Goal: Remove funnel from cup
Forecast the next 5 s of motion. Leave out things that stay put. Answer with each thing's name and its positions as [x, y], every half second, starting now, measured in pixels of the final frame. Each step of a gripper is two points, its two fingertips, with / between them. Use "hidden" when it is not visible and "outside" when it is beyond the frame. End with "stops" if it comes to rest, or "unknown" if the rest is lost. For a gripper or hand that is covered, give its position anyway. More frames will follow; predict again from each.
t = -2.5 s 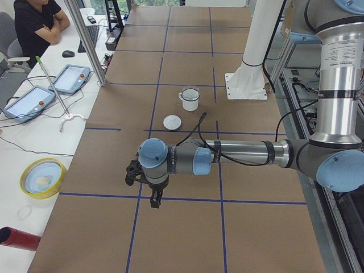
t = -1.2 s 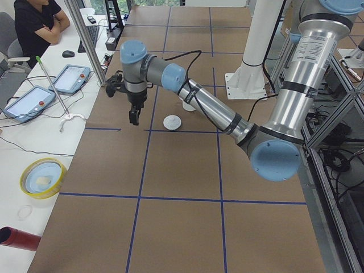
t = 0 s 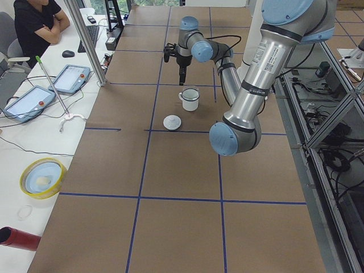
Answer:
clear glass funnel: [191, 94] [191, 94] [191, 94] [191, 94] [190, 93] [190, 90] [187, 86] [172, 83] [157, 79] [144, 78] [137, 89]
robot's left gripper: [181, 86]/[182, 75] [187, 86]/[187, 77] [191, 89]/[191, 80] [189, 92]/[189, 84] [189, 91]/[189, 88] [189, 87]/[189, 87] [188, 81]/[188, 80] [174, 72]/[174, 72] [158, 66]/[158, 65] [139, 69]/[139, 69] [132, 80]/[132, 80]

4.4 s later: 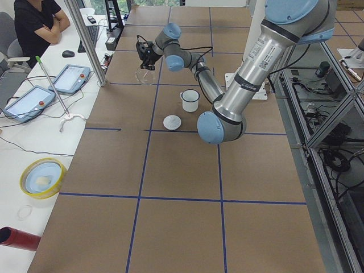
clear glass funnel: [145, 76] [137, 87] [138, 97] [138, 102] [138, 105] stops
robot's left gripper: [142, 69]/[142, 68] [132, 78]/[132, 78] [134, 89]/[134, 89] [135, 96]/[135, 96] [134, 99]/[134, 98] [134, 100]/[133, 99] [136, 103]/[132, 96] [139, 104]/[132, 91] [145, 100]/[139, 87] [157, 100]/[153, 87] [163, 106]/[163, 94]

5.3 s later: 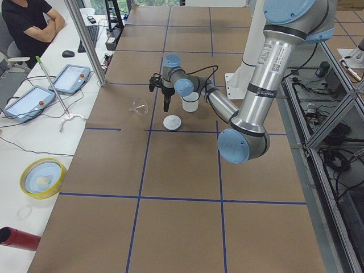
white round lid: [172, 122] [172, 122] [172, 122] [172, 122] [172, 122] [172, 122] [172, 122] [173, 116] [174, 108] [179, 101] [186, 95]
robot's left gripper: [166, 111]/[168, 100] [167, 120]/[169, 109] [167, 123]/[169, 112] [169, 122]/[170, 114] [171, 122]/[172, 115] [172, 123]/[173, 116] [172, 122]/[173, 117] [173, 119]/[173, 115] [174, 110]/[175, 106] [179, 95]/[179, 91] [191, 88]/[190, 84]

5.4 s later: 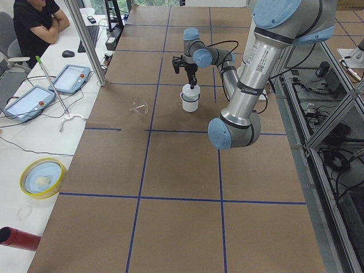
robot's left gripper: [192, 89]/[191, 85] [191, 91]/[190, 87] [191, 92]/[189, 88] [191, 92]/[189, 88] [191, 92]/[189, 88] [191, 93]/[188, 85] [191, 92]/[188, 82] [188, 89]/[186, 79] [186, 89]/[183, 79] stops

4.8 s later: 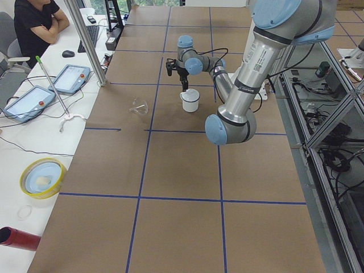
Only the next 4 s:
robot's left gripper: [185, 92]/[182, 81] [183, 90]/[180, 80] [167, 88]/[167, 77] [147, 98]/[151, 87] [122, 138]/[131, 124] [125, 178]/[135, 161] [145, 201]/[152, 181] [154, 204]/[160, 183] [154, 204]/[160, 183]

